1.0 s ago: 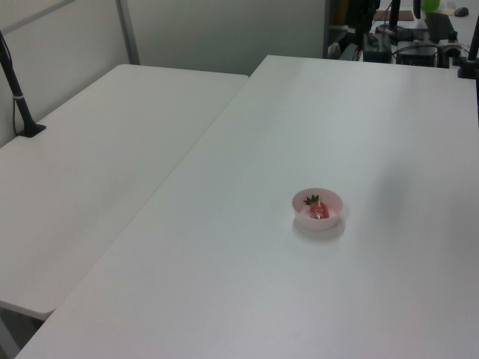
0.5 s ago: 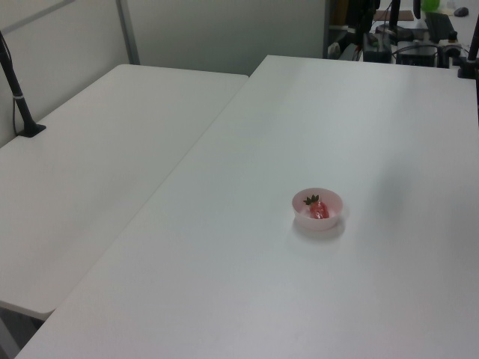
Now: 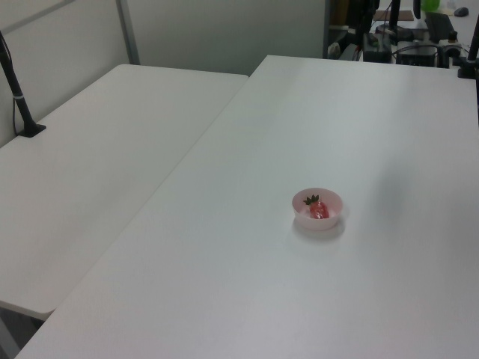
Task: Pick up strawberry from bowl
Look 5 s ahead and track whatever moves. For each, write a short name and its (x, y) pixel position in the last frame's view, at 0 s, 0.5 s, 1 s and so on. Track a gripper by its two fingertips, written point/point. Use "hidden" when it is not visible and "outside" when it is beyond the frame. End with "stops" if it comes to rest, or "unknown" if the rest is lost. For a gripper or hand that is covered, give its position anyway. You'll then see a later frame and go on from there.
red strawberry: (317, 209) (317, 209) (317, 209) (317, 209) (317, 209) (316, 209) (314, 208) (313, 181) (323, 134) (325, 149) (326, 151)
gripper: (365, 31)/(352, 43) (352, 61)/(348, 77) (351, 123)/(331, 140) (338, 166)/(308, 176) (332, 198)/(305, 206) (327, 208)/(303, 216) (321, 210)/(306, 215) (320, 183)/(305, 188) (330, 124)/(321, 130) (330, 144)/(326, 152) (327, 107)/(318, 124)

